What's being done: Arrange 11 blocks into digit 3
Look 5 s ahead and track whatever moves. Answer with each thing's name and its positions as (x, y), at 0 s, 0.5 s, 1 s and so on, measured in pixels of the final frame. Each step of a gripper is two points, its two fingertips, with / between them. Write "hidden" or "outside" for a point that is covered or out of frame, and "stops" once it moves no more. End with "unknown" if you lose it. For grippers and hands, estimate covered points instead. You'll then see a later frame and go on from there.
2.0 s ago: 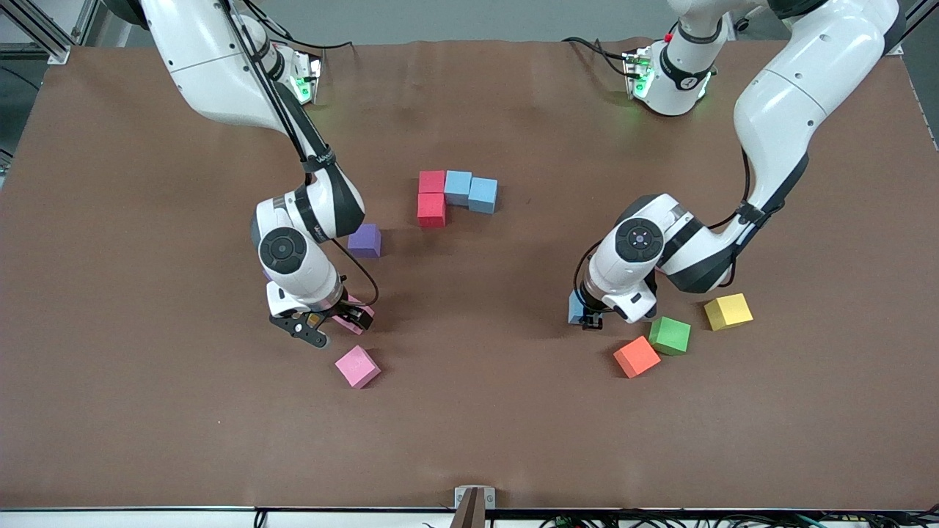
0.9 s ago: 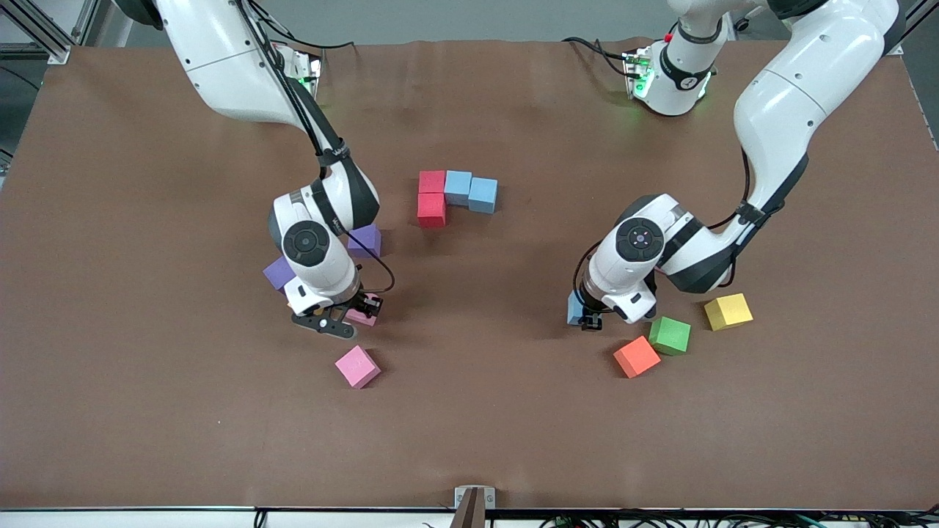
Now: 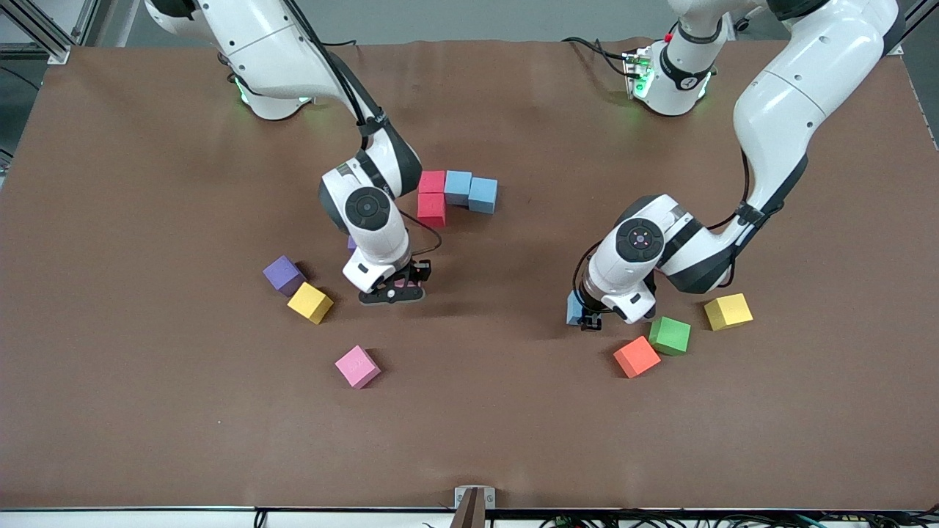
pink block: (401, 276) (419, 255) (425, 244) stops
robot's right gripper: (394, 286)/(415, 284) (411, 264)/(431, 262) (414, 251)/(435, 249) (416, 248)/(436, 246) (419, 244)/(439, 243) stops

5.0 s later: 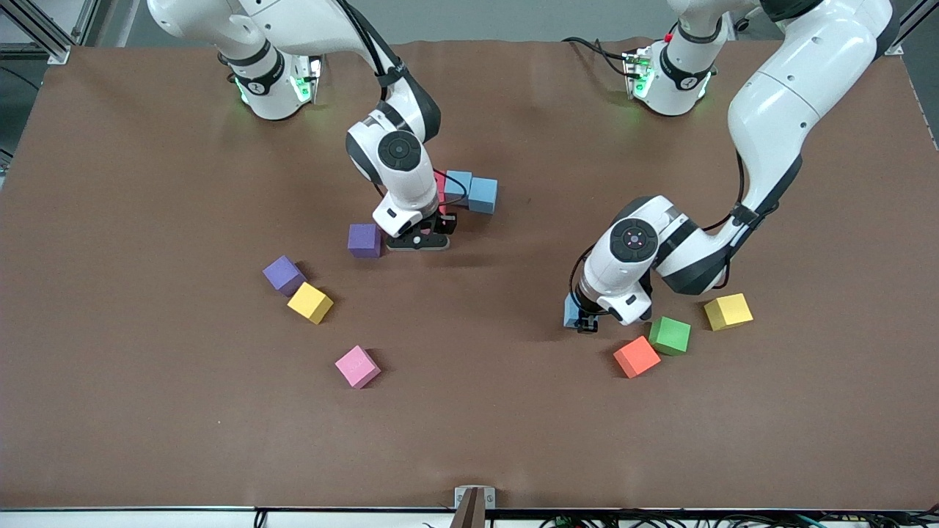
pink block: (357, 367) (357, 367) (357, 367) (357, 367) (357, 367) (357, 367) (357, 367) (356, 367) (361, 366) (384, 356) (401, 333)
blue block: (580, 311) (581, 311) (578, 310) (568, 307) (532, 292) (499, 277) (471, 265) (460, 255) (453, 247) stops
robot's left gripper: (579, 325)/(580, 300) (581, 325)/(581, 301) (581, 325)/(581, 301) (567, 322)/(569, 298) (529, 304)/(532, 281) (498, 287)/(502, 264) (467, 276)/(472, 255) (458, 268)/(462, 247) (451, 257)/(454, 235) stops
robot's right gripper: (420, 238)/(440, 238) (419, 238)/(441, 238) (409, 239)/(446, 238) (377, 263)/(415, 268) (367, 281)/(405, 294) (348, 318)/(380, 341) (350, 340)/(379, 368) (346, 350)/(374, 377) (353, 357)/(370, 372) (377, 348)/(397, 355) (392, 323)/(414, 324)

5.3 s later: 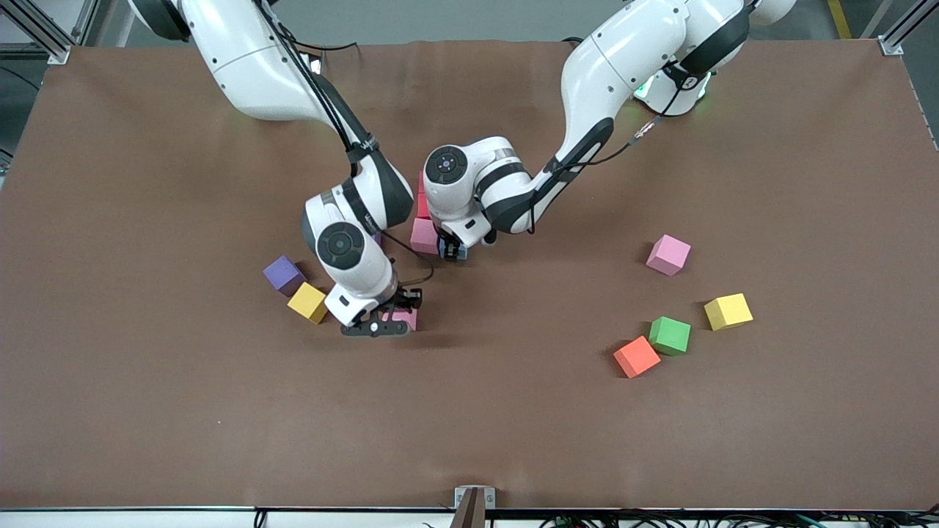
pink block: (401, 314) (406, 292) (415, 281) (415, 278) (414, 274) (395, 276) stops
robot's right gripper: (388, 311)/(409, 310) (392, 288)/(413, 286) (402, 277)/(423, 275) (403, 272)/(423, 271) (402, 271)/(422, 270) (379, 270)/(400, 270) stops

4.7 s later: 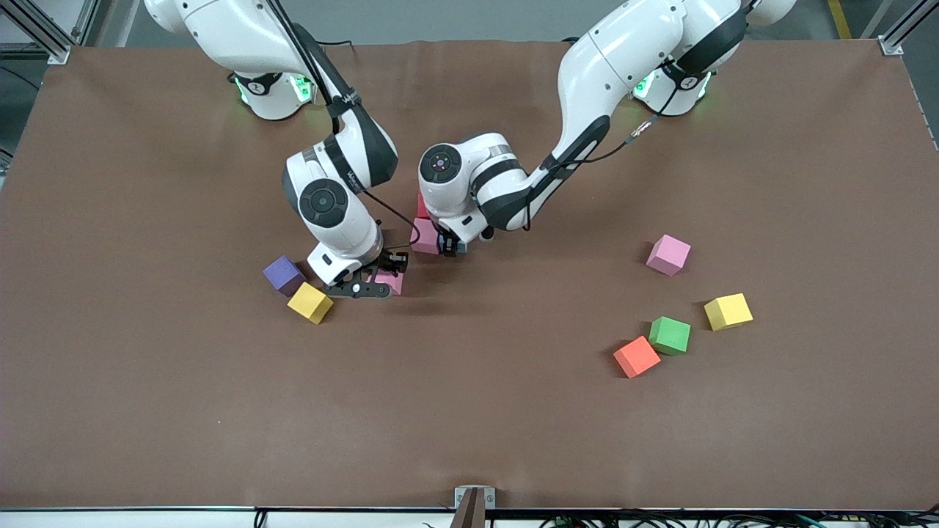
pink block: (389, 279) (393, 279) (405, 276) (413, 272) (418, 269) (420, 268) (422, 266) stops
robot's left gripper: (452, 249)/(454, 224) (449, 256)/(451, 222) (458, 259)/(459, 223) (516, 298)/(517, 258) (583, 332)/(593, 292) (624, 346)/(641, 308) (630, 351)/(658, 321) (628, 365)/(654, 336) (619, 365)/(644, 337) (626, 366)/(654, 343) (633, 366)/(651, 352)
robot's right gripper: (373, 272)/(395, 273) (377, 274)/(398, 274) (391, 270)/(412, 270) (401, 267)/(421, 267) (408, 264)/(428, 264) (409, 262)/(429, 263) (411, 260)/(431, 260) (413, 258)/(433, 259) stops

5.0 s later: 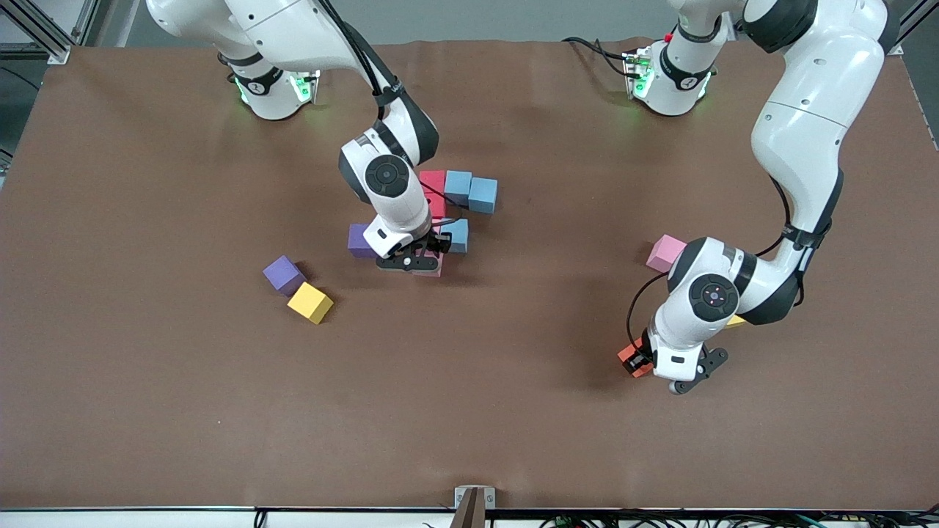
orange block: (641, 356) (587, 332) (536, 282) (504, 255) (488, 243) (481, 240) stops
robot's left gripper: (633, 366)/(651, 352) (592, 353)/(599, 330) (538, 296)/(538, 273) (499, 259)/(498, 238) (490, 251)/(489, 230) (483, 249)/(482, 228) (481, 254)/(480, 225) (484, 258)/(485, 223) (524, 268)/(529, 230) (602, 309)/(611, 268) (675, 349)/(675, 307)
robot's right gripper: (416, 254)/(436, 255) (416, 255)/(436, 255) (414, 256)/(434, 255) (412, 258)/(432, 257) (399, 258)/(431, 258) (396, 260)/(433, 260) (398, 260)/(435, 260) (402, 259)/(440, 259) stops

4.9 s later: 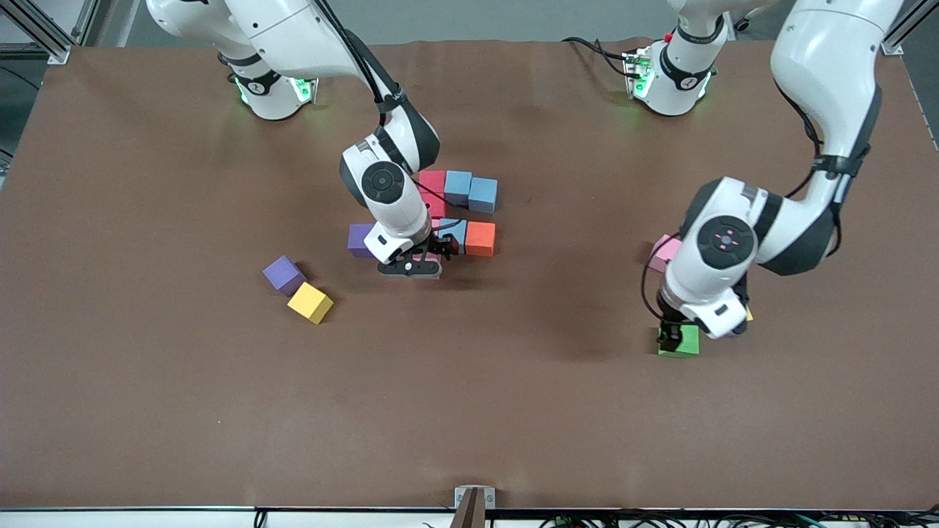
robot's left gripper: (663, 342)/(665, 300) (686, 370)/(685, 328) (693, 372)/(693, 331) (688, 364)/(689, 324) (685, 361)/(687, 321) (686, 362)/(689, 323) (683, 355)/(687, 330) stops

